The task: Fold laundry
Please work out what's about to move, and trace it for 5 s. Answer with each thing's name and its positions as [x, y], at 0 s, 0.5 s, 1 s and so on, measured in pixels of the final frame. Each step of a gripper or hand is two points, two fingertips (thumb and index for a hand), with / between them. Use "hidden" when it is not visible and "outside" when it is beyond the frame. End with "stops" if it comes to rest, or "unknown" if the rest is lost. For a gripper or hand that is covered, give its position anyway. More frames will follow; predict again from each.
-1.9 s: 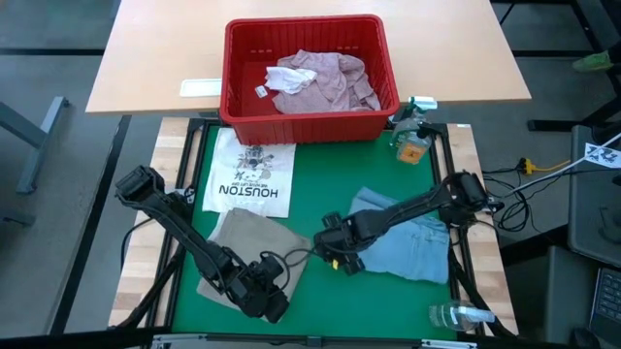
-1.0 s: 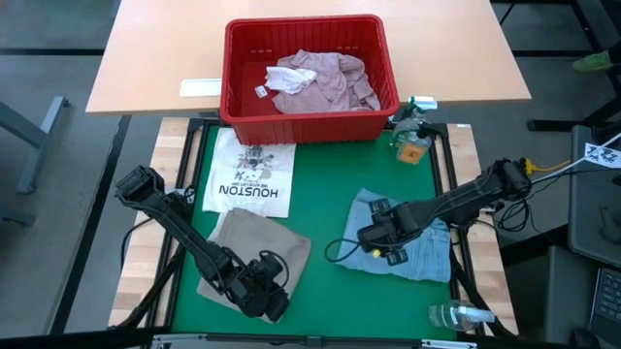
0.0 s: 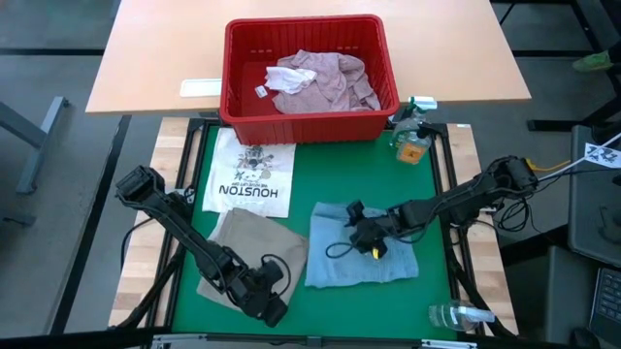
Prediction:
folded beige trousers: [254, 262] [252, 262] [252, 262] [251, 263] [249, 265] [246, 266] [239, 267] stops
robot's left gripper: [280, 304]/[283, 307] [273, 317]/[276, 320] [277, 318]/[280, 321] [273, 312]/[280, 319] [274, 306]/[282, 315] [245, 310]/[255, 319] [249, 307]/[259, 314] [253, 306]/[263, 312] [255, 306]/[265, 312] [253, 309]/[263, 315] [262, 312]/[263, 313]
robot's right gripper: [352, 239]/[345, 227] [343, 247]/[335, 234] [344, 248]/[336, 235] [344, 248]/[336, 235] [343, 248]/[336, 235] [337, 252]/[330, 238] [319, 261]/[312, 247] [301, 268]/[293, 255] [298, 268]/[291, 255] [296, 259]/[293, 255] [294, 257]/[293, 257]

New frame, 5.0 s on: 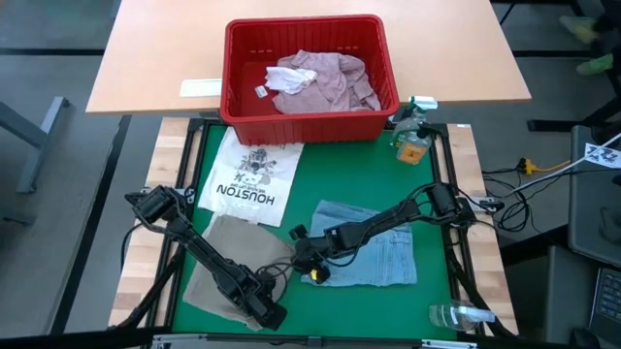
folded beige trousers: [238, 270] [235, 272] [249, 262] [278, 248] [313, 238] [338, 236] [344, 240] [348, 238] stops
white Houston tote bag: [249, 181] [248, 182] [250, 180] [255, 180] [264, 187] stops
robot's left gripper: [262, 312]/[263, 313] [263, 312]/[263, 312] [278, 292]/[279, 292] [303, 273]/[303, 273] [335, 262]/[335, 262] [361, 258]/[361, 258] [365, 269]/[365, 269] [370, 275]/[372, 278] [381, 274]/[382, 283] [382, 265]/[382, 278] [354, 262]/[353, 275]
robot's right gripper: [294, 257]/[293, 257] [286, 254]/[286, 254] [293, 236]/[293, 236] [314, 224]/[314, 224] [349, 208]/[349, 208] [379, 209]/[379, 209] [388, 216]/[388, 216] [397, 225]/[397, 225] [398, 224]/[398, 224] [401, 231]/[399, 221] [399, 269]/[394, 256]

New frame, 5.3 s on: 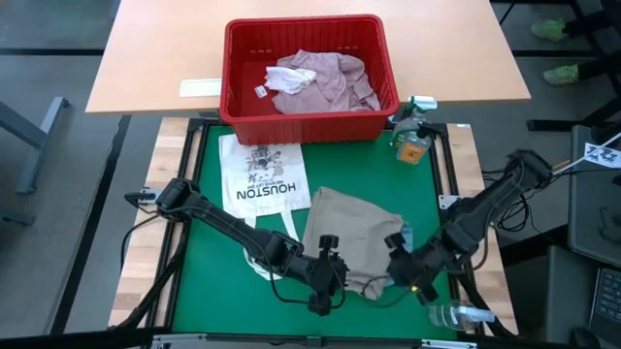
folded beige trousers: [351, 241] [351, 241] [351, 242] [352, 243] [360, 247] stops
robot's left gripper: [349, 271]/[348, 284] [349, 271]/[347, 284] [349, 271]/[348, 284] [347, 275]/[346, 288] [345, 274]/[344, 287] [344, 272]/[343, 285] [344, 273]/[342, 286] [351, 277]/[350, 289] [340, 273]/[339, 285] [330, 272]/[329, 283] [348, 258]/[349, 270]
robot's right gripper: [394, 284]/[387, 272] [385, 292]/[378, 281] [379, 287]/[373, 276] [377, 282]/[377, 281] [396, 281]/[395, 280] [399, 287]/[397, 285] [405, 282]/[398, 274] [391, 278]/[385, 269] [395, 287]/[389, 278] [395, 287]/[390, 278] [402, 272]/[397, 263]

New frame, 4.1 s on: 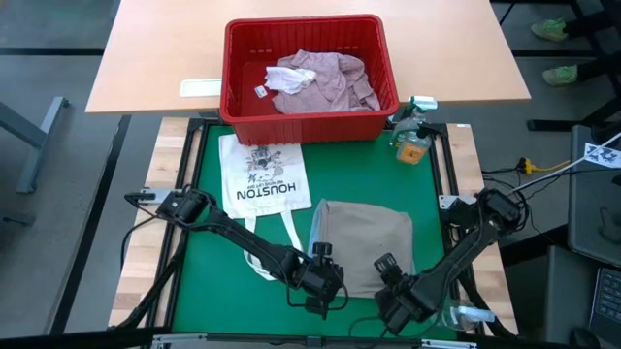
robot's left gripper: [336, 272]/[335, 284] [330, 271]/[329, 282] [351, 250]/[352, 262] [351, 216]/[353, 226] [337, 212]/[340, 221] [348, 201]/[353, 211] [336, 201]/[340, 210] [342, 198]/[346, 207] [352, 252]/[354, 263] [345, 270]/[346, 282] [342, 275]/[343, 286]
robot's right gripper: [395, 287]/[389, 278] [397, 287]/[391, 278] [401, 262]/[397, 252] [395, 241]/[395, 231] [395, 235]/[395, 226] [387, 224]/[387, 214] [392, 222]/[393, 213] [393, 227]/[394, 217] [395, 278]/[391, 268] [393, 287]/[389, 277] [393, 288]/[389, 278]

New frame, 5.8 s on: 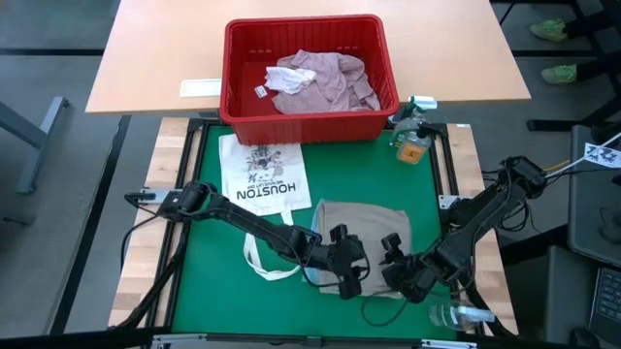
small white cloth: [288, 80] [288, 80] [288, 80] [288, 80] [288, 80] [288, 80] [289, 80] [290, 81] [291, 81] [293, 78] [299, 70]
human hand: outside outside outside outside [283, 277]/[266, 267] [286, 274]/[269, 263] [285, 271]/[270, 259] [281, 269]/[270, 258] [279, 268]/[271, 257] [284, 264]/[275, 254] [288, 258]/[279, 249]
robot's left gripper: [366, 258]/[369, 270] [365, 221]/[369, 232] [360, 154]/[365, 163] [332, 92]/[339, 100] [295, 48]/[304, 51] [297, 66]/[305, 69] [296, 86]/[303, 88] [294, 85]/[299, 86] [297, 86]/[297, 86] [303, 86]/[304, 86] [310, 60]/[310, 60]
robot's right gripper: [384, 274]/[380, 265] [370, 255]/[368, 245] [356, 239]/[355, 229] [340, 227]/[340, 217] [335, 207]/[337, 197] [336, 188]/[339, 179] stops

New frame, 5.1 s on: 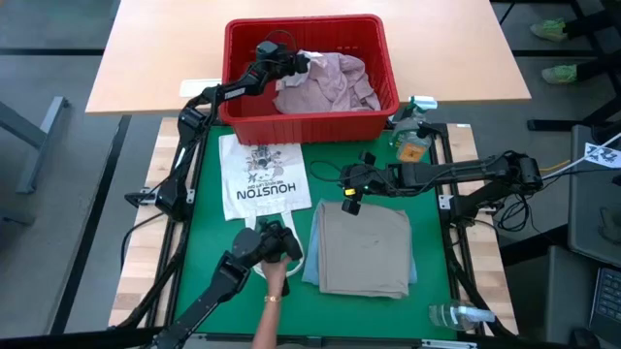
small white cloth: [300, 68] [322, 48] [341, 63] [362, 118] [383, 173] [384, 168] [384, 166] [382, 171] [374, 200] [377, 227] [389, 240]
human hand: [289, 257]/[279, 248] [287, 265]/[280, 256] [288, 313]/[281, 304] outside outside outside outside outside outside outside outside
robot's left gripper: [310, 59]/[310, 59] [319, 45]/[319, 45] [335, 57]/[335, 57] [369, 118]/[369, 118] [381, 163]/[381, 163] [381, 160]/[381, 160] [382, 158]/[382, 158] [382, 159]/[382, 159] [367, 188]/[366, 188] [358, 233]/[352, 236] [352, 237]/[350, 244]
robot's right gripper: [338, 184]/[341, 176] [348, 175]/[351, 166] [386, 162]/[389, 151] [413, 158]/[417, 148] [391, 186]/[392, 177] [383, 186]/[383, 177] [372, 178]/[374, 169] [371, 171]/[373, 165] [378, 176]/[378, 175] [398, 220]/[398, 219] [414, 230]/[413, 229]

